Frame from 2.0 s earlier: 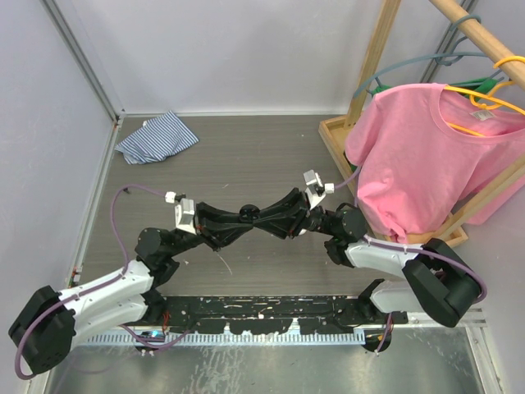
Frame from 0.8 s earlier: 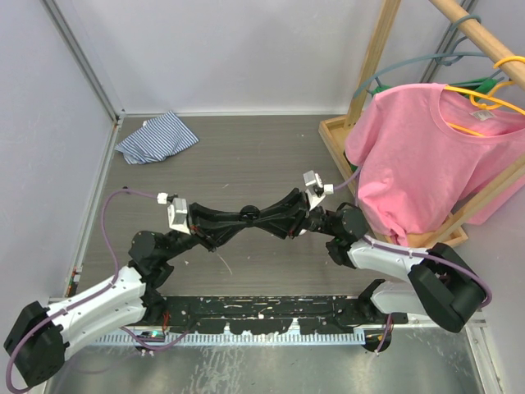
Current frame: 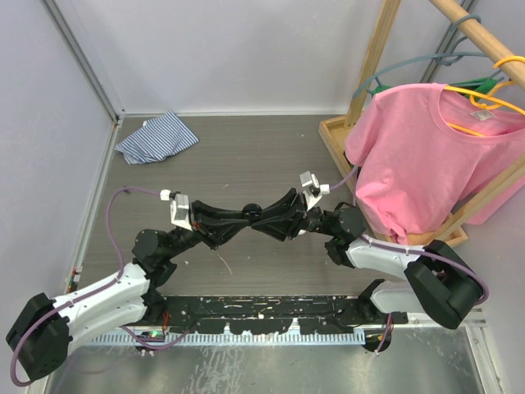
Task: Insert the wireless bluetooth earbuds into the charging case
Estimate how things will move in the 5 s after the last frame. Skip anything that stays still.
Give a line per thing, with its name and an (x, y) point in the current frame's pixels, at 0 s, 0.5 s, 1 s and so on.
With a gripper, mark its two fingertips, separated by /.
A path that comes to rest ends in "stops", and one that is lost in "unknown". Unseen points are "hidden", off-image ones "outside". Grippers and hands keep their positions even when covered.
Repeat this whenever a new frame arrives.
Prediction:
black charging case: (252, 213) (253, 213) (254, 213) (255, 217) (265, 222) (272, 220) (276, 216) stops
robot's left gripper: (246, 214)/(248, 218) (247, 213)/(249, 218) (243, 208)/(247, 217) (230, 201)/(241, 217) (214, 197)/(236, 208) (183, 197)/(213, 198) (139, 190)/(168, 180) (111, 189)/(135, 174) (111, 196)/(127, 184) (117, 196)/(127, 189) (120, 193)/(127, 188)
robot's right gripper: (252, 224)/(252, 215) (252, 222)/(252, 216) (254, 222)/(254, 215) (256, 225)/(257, 218) (266, 231)/(268, 223) (271, 226)/(274, 220) (274, 222)/(278, 216) stops

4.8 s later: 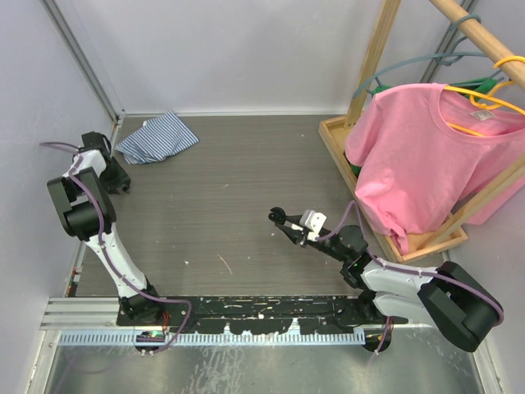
black earbud: (126, 190) (126, 190) (142, 190) (168, 190) (204, 207) (220, 224) (228, 235) stops
robot's left gripper: (119, 193)/(127, 188) (121, 192)/(127, 189) (130, 190)/(133, 188) (166, 190)/(169, 189) (201, 201)/(204, 201) (227, 226)/(230, 228) (227, 229)/(233, 234) (226, 225)/(238, 228) (225, 228)/(236, 228) (225, 231)/(234, 231) (228, 231)/(233, 231)

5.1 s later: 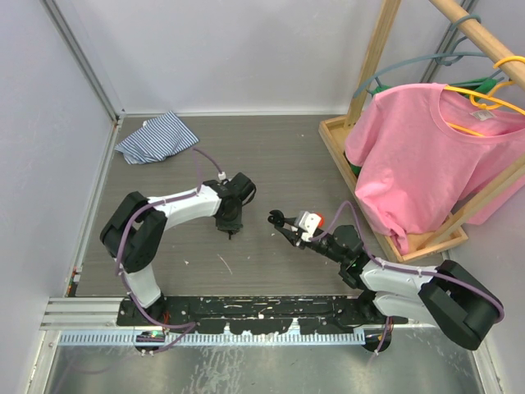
black earbud: (230, 236) (235, 225) (247, 215) (264, 211) hidden hidden hidden hidden hidden hidden hidden
robot's left gripper: (229, 231)/(233, 231) (234, 220)/(238, 220) (242, 210)/(246, 210) (259, 207)/(263, 208) (275, 205)/(278, 207) (278, 206)/(281, 209) (277, 208)/(280, 211) stops

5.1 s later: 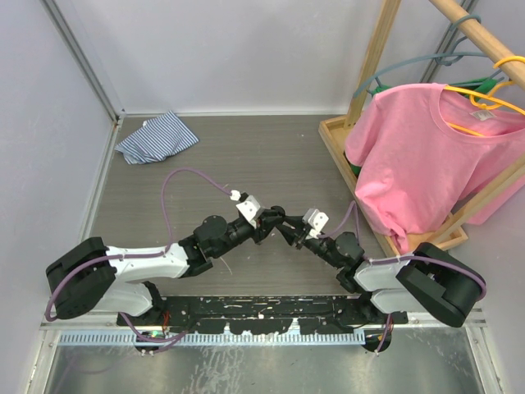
black charging case: (277, 214) (275, 216) (273, 218) (269, 221) (263, 223) (261, 225) (261, 224) (270, 222) (274, 220) (279, 222) (282, 222)
robot's left gripper: (277, 211)/(281, 216) (271, 208)/(281, 219) (260, 202)/(276, 216) (253, 204)/(266, 215) (261, 217)/(269, 224) (265, 217)/(269, 225) (240, 203)/(254, 213) (198, 205)/(223, 208) (186, 204)/(214, 204) (181, 205)/(210, 203) (151, 201)/(179, 196)
robot's right gripper: (275, 220)/(279, 214) (276, 217)/(281, 212) (274, 221)/(278, 215) (267, 228)/(270, 221) (261, 231)/(263, 224) (260, 231)/(263, 224) (263, 229)/(266, 223) (269, 226)/(274, 223) (271, 223)/(277, 223) (277, 216)/(289, 215) (305, 200)/(332, 197)

